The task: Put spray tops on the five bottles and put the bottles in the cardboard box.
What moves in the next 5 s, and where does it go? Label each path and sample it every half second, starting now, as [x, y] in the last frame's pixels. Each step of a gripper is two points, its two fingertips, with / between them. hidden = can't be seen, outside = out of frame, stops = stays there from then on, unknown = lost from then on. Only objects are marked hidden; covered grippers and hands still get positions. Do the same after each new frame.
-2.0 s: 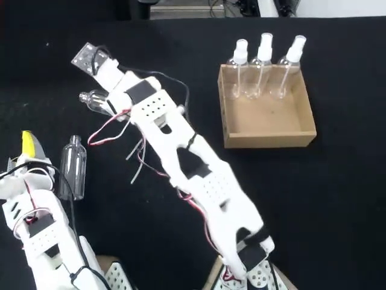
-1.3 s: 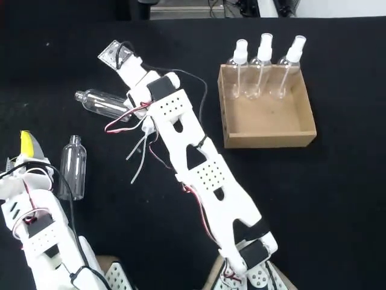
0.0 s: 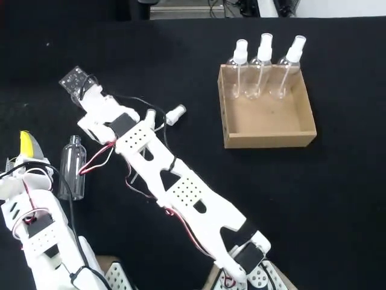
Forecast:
clear plastic bottle: [92, 109] [90, 111] [101, 117] [113, 120] [122, 121] [124, 121] [124, 122] [145, 125] [170, 129] [197, 148] [218, 184]
white spray top with tube: [145, 143] [145, 143] [145, 143] [145, 143] [150, 134] stops
left gripper: [7, 158]/[23, 131] [7, 158]/[23, 131] [7, 158]/[23, 131] [7, 158]/[23, 131] [7, 158]/[23, 131] [7, 158]/[23, 131] [7, 158]/[23, 131] [15, 153]/[33, 128] [24, 147]/[45, 125] [30, 144]/[52, 123] [30, 144]/[52, 123]
right gripper: [84, 121]/[106, 101] [89, 123]/[110, 105] [100, 133]/[120, 115] [112, 136]/[131, 120] [112, 130]/[132, 116] [114, 129]/[134, 116] [115, 130]/[135, 117] [135, 132]/[156, 118] [160, 135]/[183, 121] [187, 155]/[208, 140] [211, 191]/[229, 175]

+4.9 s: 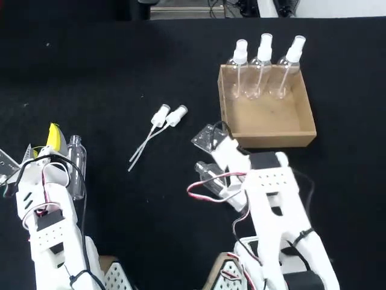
clear plastic bottle: [218, 183] [219, 186] [220, 188] [221, 189] [210, 130] [209, 123] [212, 132] [215, 139] stops
white spray top with tube: [160, 130] [160, 130] [160, 130] [160, 130] [160, 130] [160, 130] [160, 130] [160, 130] [158, 131] [151, 139] [143, 159]
left gripper: [30, 144]/[52, 123] [30, 144]/[52, 123] [30, 144]/[52, 123] [30, 144]/[52, 123] [55, 143]/[81, 129] [65, 134]/[93, 127] [105, 131]/[132, 131] [139, 128]/[163, 134] [147, 130]/[165, 138] [146, 136]/[153, 140] [136, 160]/[146, 167]
right gripper: [211, 191]/[229, 175] [211, 193]/[229, 177] [211, 195]/[230, 180] [213, 196]/[232, 181] [198, 135]/[224, 122] [195, 137]/[222, 124] [197, 141]/[226, 131] [199, 145]/[230, 137] stops

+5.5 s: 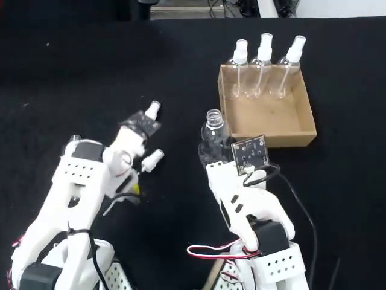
clear plastic bottle: [216, 141] [216, 141] [216, 141] [216, 141] [216, 141] [220, 145] [217, 143] [198, 150] stops
white spray top with tube: [136, 178] hidden hidden hidden hidden [151, 92] [185, 69] [180, 69] [178, 74] [176, 69] [174, 65]
left gripper: [125, 184]/[138, 195] [142, 161]/[168, 175] [144, 159]/[168, 172] [149, 161]/[163, 169] [148, 155]/[162, 164] [149, 68]/[174, 76] [182, 43]/[208, 53] [171, 44]/[200, 53] [162, 49]/[192, 56] [160, 44]/[190, 50] [159, 39]/[188, 44]
right gripper: [200, 146]/[231, 138] [200, 146]/[231, 138] [200, 146]/[231, 138] [200, 146]/[231, 138] [200, 146]/[231, 138] [202, 148]/[236, 143] [199, 145]/[233, 140] [180, 153]/[213, 141] stops

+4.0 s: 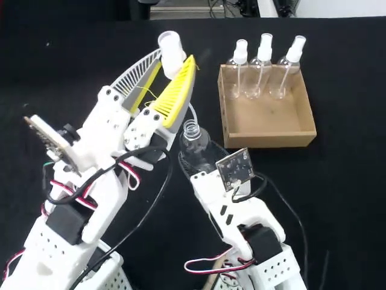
clear plastic bottle: [198, 150] [198, 151] [198, 151] [202, 149] [204, 149] [205, 148] [205, 148] [205, 147] [205, 147] [225, 144] [273, 137]
white spray top with tube: [178, 74] [176, 69] [174, 65] [188, 68] [197, 72] [190, 71] [183, 70] [190, 72] [200, 87] [225, 108] [279, 107]
left gripper: [162, 49]/[192, 56] [160, 44]/[190, 50] [159, 39]/[188, 44] [178, 44]/[205, 49] [189, 48]/[215, 56] [180, 47]/[207, 53] [171, 45]/[199, 51] [181, 47]/[207, 54] [192, 64]/[215, 69] [183, 92]/[206, 95] [151, 106]/[177, 109]
right gripper: [180, 153]/[213, 141] [180, 153]/[213, 142] [180, 154]/[213, 142] [185, 152]/[218, 142] [186, 152]/[220, 141] [187, 151]/[220, 141] [187, 151]/[220, 140] [187, 150]/[220, 140] [187, 150]/[220, 140] [207, 144]/[242, 137] [254, 129]/[296, 131]

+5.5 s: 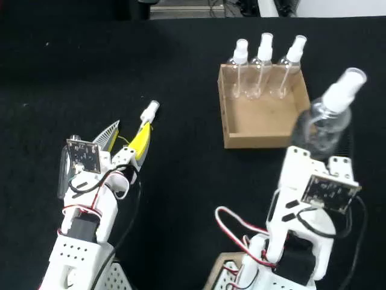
clear plastic bottle: [321, 129] [362, 129] [382, 142] [379, 161] [379, 169] [379, 171] [379, 172] [380, 172] [381, 171] hidden hidden
white spray top with tube: [332, 106] [368, 118] hidden [381, 164] [382, 164] hidden hidden hidden [384, 159] hidden hidden
right gripper: [302, 113]/[350, 124] [351, 114]/[376, 132] [376, 129]/[385, 152] [376, 146]/[385, 173] [375, 154]/[385, 182] [375, 157]/[385, 185] [375, 159]/[385, 187] [376, 159]/[385, 186] [378, 158]/[385, 185] outside outside

